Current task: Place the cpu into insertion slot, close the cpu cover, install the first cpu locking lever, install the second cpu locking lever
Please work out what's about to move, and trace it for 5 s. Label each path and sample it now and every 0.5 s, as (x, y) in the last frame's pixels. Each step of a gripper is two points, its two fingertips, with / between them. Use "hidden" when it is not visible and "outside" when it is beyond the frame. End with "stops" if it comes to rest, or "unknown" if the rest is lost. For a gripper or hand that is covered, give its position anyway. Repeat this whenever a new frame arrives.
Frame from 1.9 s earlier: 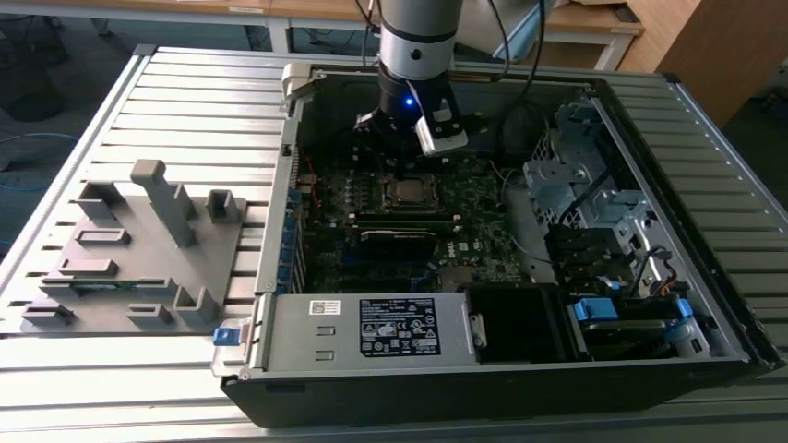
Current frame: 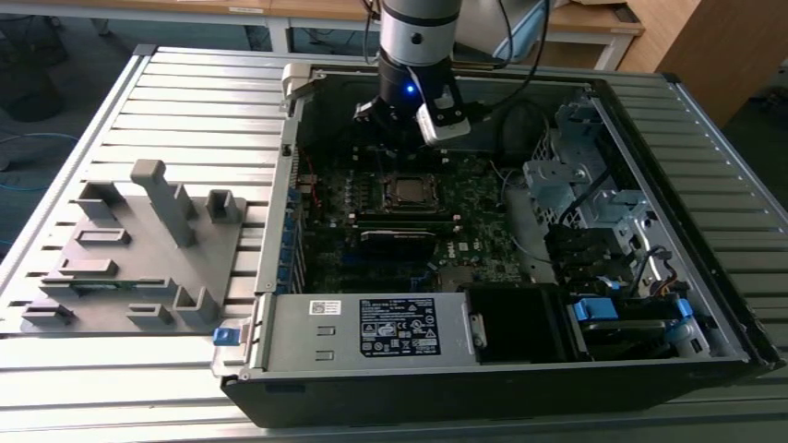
gripper: (402, 169)/(402, 169) (398, 169)/(398, 169) (393, 169)/(393, 169) (393, 169)/(393, 169) (393, 166)/(393, 166) (393, 165)/(393, 165) (392, 165)/(392, 165) (386, 165)/(386, 165) (379, 165)/(379, 165) stops

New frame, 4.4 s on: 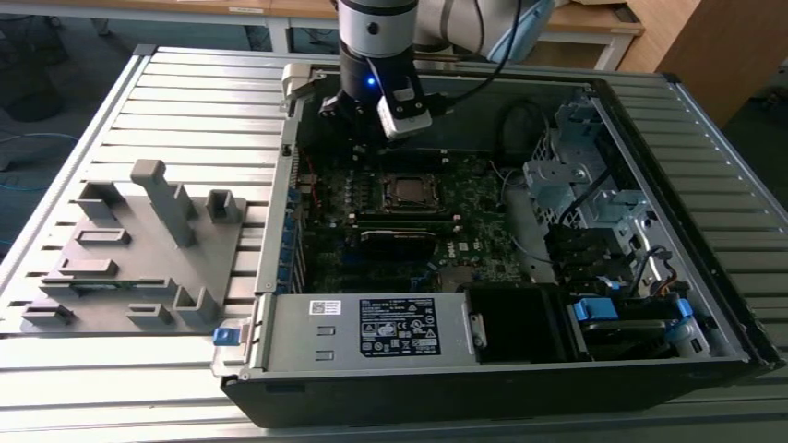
gripper: (375, 165)/(375, 165) (374, 165)/(374, 165) (374, 165)/(374, 165) (374, 164)/(373, 164) (373, 160)/(372, 160) (369, 157)/(369, 157) (368, 148)/(368, 148) stops

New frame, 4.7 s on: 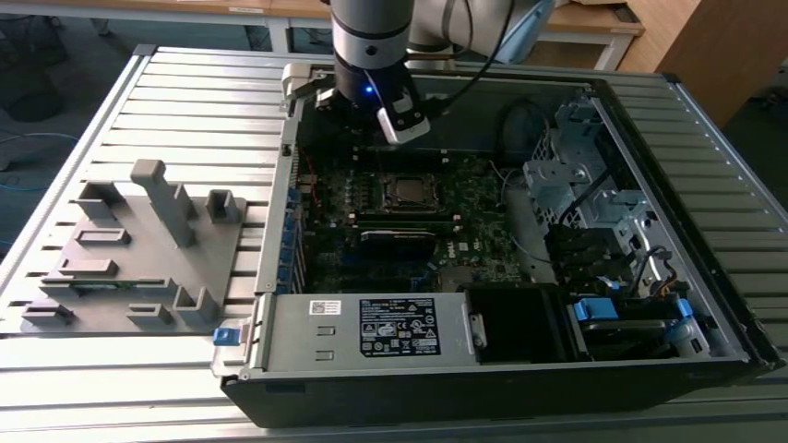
metal CPU locking lever: (373, 161) (380, 159) (387, 158) (393, 159) (399, 160) stops
gripper: (369, 143)/(369, 143) (375, 143)/(375, 143) (384, 143)/(384, 143) (392, 143)/(392, 143) (400, 143)/(400, 143) (400, 143)/(400, 143) (400, 144)/(400, 144) (400, 147)/(400, 147) stops

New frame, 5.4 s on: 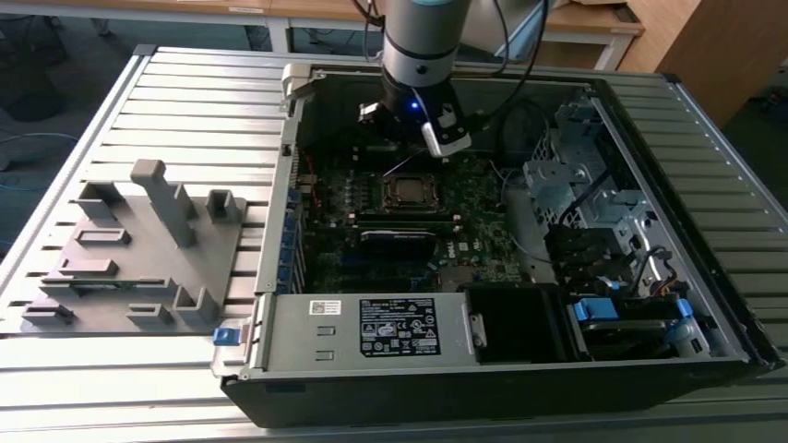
gripper: (403, 153)/(403, 153) (406, 153)/(406, 153) (408, 153)/(407, 153) (408, 154)/(408, 154) (410, 156)/(410, 156) (413, 158)/(412, 158) (414, 159)/(414, 159) stops

